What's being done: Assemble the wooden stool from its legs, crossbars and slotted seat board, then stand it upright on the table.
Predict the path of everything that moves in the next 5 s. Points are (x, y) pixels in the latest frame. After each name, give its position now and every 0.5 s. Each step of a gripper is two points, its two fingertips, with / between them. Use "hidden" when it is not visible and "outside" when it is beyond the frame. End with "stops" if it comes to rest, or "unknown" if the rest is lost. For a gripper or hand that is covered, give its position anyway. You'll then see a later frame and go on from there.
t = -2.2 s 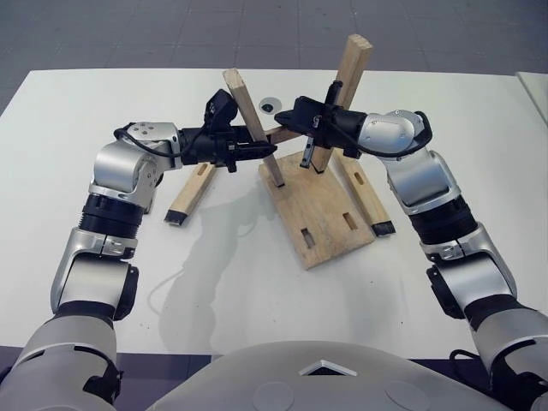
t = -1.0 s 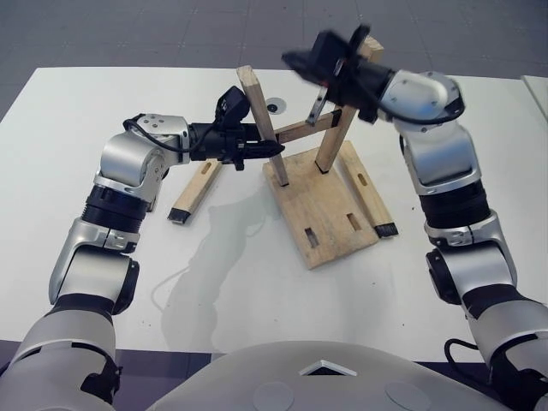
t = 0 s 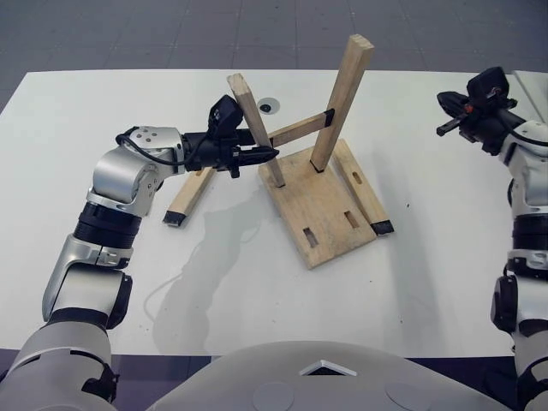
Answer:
slotted wooden seat board: (317, 204) (309, 207) (314, 209) (317, 201) (315, 202) (307, 205) (298, 209) stops
wooden stool leg: (256, 129) (248, 131) (253, 132) (256, 127) (254, 126) (250, 123) (245, 120) stops
wooden stool leg: (362, 187) (372, 183) stops
short black-tipped wooden crossbar: (151, 185) (151, 185) (150, 185) (147, 186) (147, 186) (147, 186) (148, 178) (138, 84) (208, 3) (272, 9) (327, 12)
left gripper: (279, 152)/(268, 136) (270, 155)/(259, 138) (276, 157)/(265, 140) (267, 158)/(253, 142) (201, 177)/(175, 169) (158, 193)/(129, 189) (152, 193)/(131, 189) (144, 102)/(122, 95) (211, 30)/(187, 10) (267, 42)/(246, 16) (246, 42)/(209, 15)
right gripper: (437, 97)/(442, 94) (328, 108)/(333, 104) (344, 123)/(348, 119) (356, 158)/(361, 154) (359, 193)/(365, 184) (348, 210)/(362, 190) (322, 173)/(351, 140) (311, 70)/(342, 54) (309, 5)/(332, 7) (309, 0)/(330, 0) (357, 0)/(375, 0)

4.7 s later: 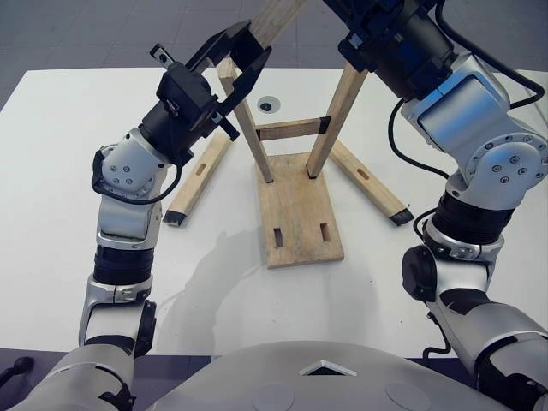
wooden stool leg: (371, 182) (371, 182) (371, 182) (371, 182) (373, 181) (393, 182) (405, 183) stops
short black-tipped wooden crossbar: (280, 12) (359, 12) (438, 12) (415, 94) (381, 151) (402, 154) (418, 153) stops
left gripper: (271, 47)/(251, 21) (228, 39)/(181, 12) (185, 31)/(112, 3) (176, 43)/(96, 10) (181, 58)/(106, 21) (181, 66)/(107, 32) (180, 71)/(109, 38) (178, 73)/(108, 42) (180, 79)/(110, 50) (181, 84)/(113, 56) (181, 86)/(114, 58)
right gripper: (310, 0)/(330, 0) (388, 0)/(406, 0) (465, 0)/(482, 0) (424, 74)/(440, 68) (376, 128)/(393, 118) (399, 132)/(418, 123) (430, 94)/(449, 88) (438, 16)/(478, 15) (441, 22)/(487, 28) (448, 83)/(494, 91) (439, 166)/(480, 166)

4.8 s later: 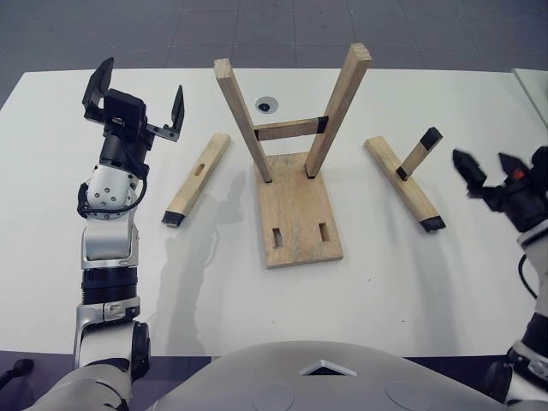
wooden stool leg: (405, 183) (406, 184) (405, 181) (428, 101) (400, 18) (315, 9) (242, 56) (232, 63) (200, 108) (242, 179) (252, 192)
short black-tipped wooden crossbar: (420, 154) (421, 155) (422, 152) (449, 75) hidden hidden (287, 4) (269, 4) (296, 82) (309, 182) (312, 195)
left gripper: (181, 85)/(113, 57) (182, 87)/(115, 60) (180, 85)/(114, 60) (175, 42)/(116, 34) (212, 23)/(170, 30) (277, 58)/(253, 62) (285, 61)/(264, 62) (270, 64)/(252, 65) (257, 154)/(234, 132) (271, 216)/(256, 191) (277, 223)/(263, 199)
right gripper: (454, 150)/(499, 153) (416, 190)/(450, 185) (402, 203)/(429, 197) (423, 136)/(453, 135) (402, 71)/(437, 70) (334, 70)/(366, 62) (303, 135)/(328, 117) (302, 159)/(330, 137) (338, 214)/(347, 190) (350, 224)/(361, 202) (351, 223)/(364, 202)

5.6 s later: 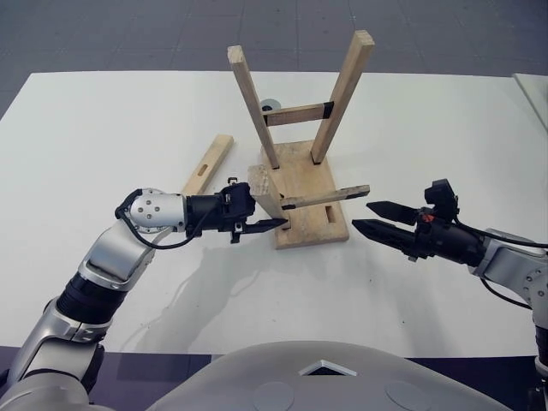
slotted wooden seat board: (304, 193) (296, 161) (286, 152) (284, 158) stops
wooden stool leg: (253, 106) (244, 77) (228, 71) (224, 79) stops
wooden stool leg: (342, 96) (328, 65) (308, 55) (304, 62) stops
short black-tipped wooden crossbar: (298, 114) (287, 82) (270, 73) (265, 80) stops
wooden stool leg: (269, 196) (264, 160) (261, 146) (264, 150) stops
wooden stool leg: (199, 179) (199, 179) (199, 179) (199, 179) (199, 179) (197, 173) (192, 149) hidden (340, 49) (351, 53) (362, 57)
short black-tipped wooden crossbar: (325, 197) (315, 162) (309, 143) stops
left gripper: (288, 221)/(274, 199) (281, 185)/(267, 165) (274, 182)/(262, 156) (236, 170)/(208, 136) (204, 179)/(172, 155) (195, 205)/(172, 198) (195, 153)/(171, 150) (217, 2)/(193, 2) (274, 142)/(257, 112) (263, 129)/(255, 99) (253, 116)/(252, 86)
right gripper: (352, 222)/(366, 205) (359, 213)/(380, 201) (355, 210)/(378, 199) (351, 211)/(373, 199) (348, 210)/(371, 197) (354, 186)/(381, 175) (380, 89)/(415, 86) (355, 3)/(381, 7) (319, 46)/(307, 49) (324, 50)/(314, 49) (329, 54)/(321, 50)

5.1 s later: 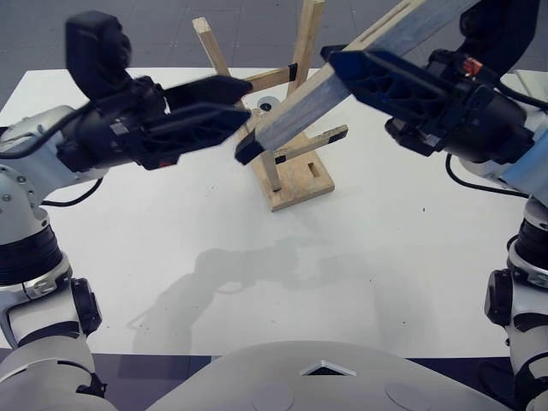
slotted wooden seat board: (284, 158) (284, 158) (284, 158) (247, 165) (256, 168) (265, 171) (273, 168) (276, 162) (280, 155) (287, 151) (289, 151)
wooden stool leg: (224, 79) (224, 79) (223, 79) (215, 69) (228, 70) (240, 72) (252, 69) (258, 63) (264, 57) (276, 52) (283, 53)
wooden stool leg: (304, 62) (304, 62) (302, 62) (296, 79) (310, 82) (323, 85) (333, 83) (338, 79) (342, 75) (352, 72) (358, 74)
short black-tipped wooden crossbar: (265, 80) (265, 80) (264, 80) (255, 86) (269, 88) (281, 91) (292, 87) (296, 82) (302, 77) (313, 73) (319, 74)
wooden stool leg: (264, 150) (264, 150) (262, 150) (173, 140) (186, 141) (199, 143) (209, 138) (215, 129) (221, 119) (231, 111) (235, 110)
wooden stool leg: (364, 57) (454, 28) (396, 121) (320, 168) (315, 150) (318, 148) (322, 150) (322, 148) (320, 143) stops
short black-tipped wooden crossbar: (312, 145) (312, 145) (309, 145) (226, 158) (239, 160) (251, 163) (261, 159) (266, 151) (270, 141) (277, 134) (279, 134)
left gripper: (251, 114)/(252, 84) (203, 106)/(161, 83) (232, 138)/(203, 123) (204, 150)/(182, 126) (226, 150)/(201, 128) (240, 150)/(214, 129) (241, 155)/(213, 131) (202, 79)/(147, 53) (252, 48)/(181, 0) (308, 89)/(258, 26) (309, 117)/(277, 54)
right gripper: (330, 55)/(322, 50) (424, 17)/(444, 21) (357, 135)/(377, 131) (282, 188)/(295, 177) (278, 175)/(289, 159) (283, 176)/(292, 157) (289, 178)/(298, 158) (289, 175)/(301, 155) (290, 169)/(302, 150) (293, 165)/(305, 146) (294, 164)/(306, 145)

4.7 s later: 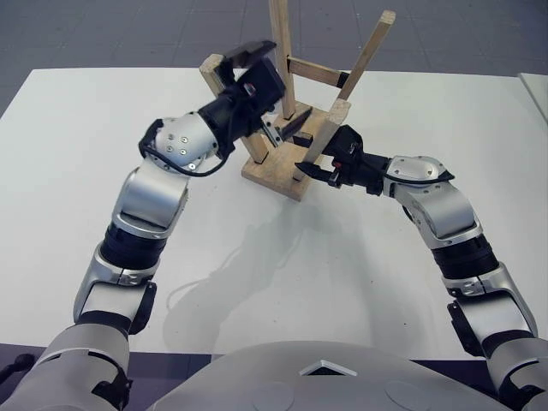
slotted wooden seat board: (289, 150) (289, 151) (291, 153) (307, 142) (313, 139) (293, 141) stops
wooden stool leg: (282, 51) (285, 54) (289, 57) (313, 47) (319, 43) (323, 46) (324, 48) stops
wooden stool leg: (358, 72) (358, 75) (360, 78) (383, 69) (390, 66) (365, 90) (358, 97) stops
short black-tipped wooden crossbar: (319, 73) (320, 76) (323, 78) (345, 68) (351, 64) (338, 79) (334, 83) stops
wooden stool leg: (235, 109) (235, 110) (238, 112) (258, 91) (263, 84) (236, 70) (230, 67) (231, 68) (232, 67) stops
wooden stool leg: (323, 139) (319, 140) (319, 140) (334, 126) (337, 121) (263, 119) (243, 119) stops
short black-tipped wooden crossbar: (279, 133) (278, 136) (281, 137) (294, 121) (297, 115) (255, 101) (243, 98) stops
left gripper: (313, 108)/(276, 43) (306, 124)/(277, 61) (302, 105)/(265, 44) (271, 24)/(203, 8) outside outside outside outside (248, 42)/(190, 24) (232, 112)/(197, 85) (243, 142)/(223, 122)
right gripper: (295, 164)/(307, 145) (293, 165)/(306, 145) (295, 165)/(307, 146) (309, 156)/(329, 132) (328, 131)/(363, 99) (255, 125)/(292, 83) (275, 83)/(318, 54) (324, 31)/(373, 20) (363, 21)/(414, 18) (387, 75)/(433, 65) (375, 115)/(415, 101)

